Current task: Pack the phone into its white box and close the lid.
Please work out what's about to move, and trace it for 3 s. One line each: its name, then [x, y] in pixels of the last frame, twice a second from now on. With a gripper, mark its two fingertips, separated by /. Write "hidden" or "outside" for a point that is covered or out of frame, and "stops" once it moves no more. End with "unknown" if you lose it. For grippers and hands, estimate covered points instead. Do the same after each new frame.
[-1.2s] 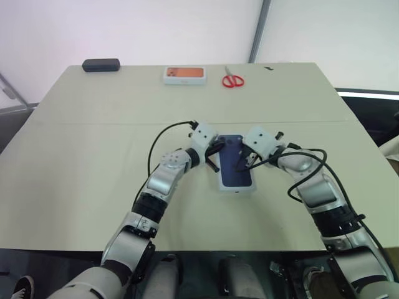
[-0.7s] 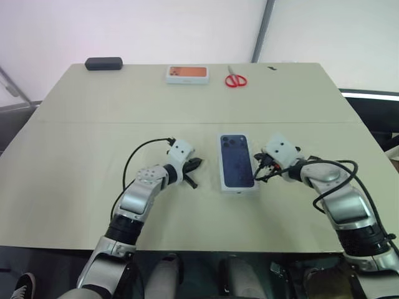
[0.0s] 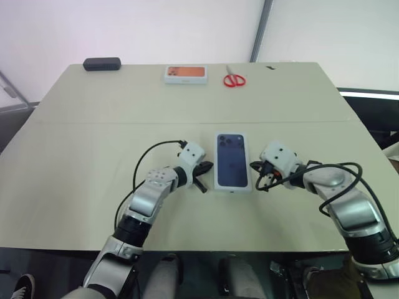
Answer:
left gripper: [213, 163]/[213, 164] [213, 162]/[213, 163] [213, 161]/[213, 163] [214, 151]/[214, 153] [217, 142]/[218, 144] [217, 148]/[217, 149] [214, 155]/[214, 157]
right gripper: [250, 164]/[251, 166] [250, 159]/[250, 161] [250, 156]/[251, 158] [248, 140]/[248, 142] [235, 138]/[236, 140] [235, 155]/[236, 158] [241, 164]/[241, 166]

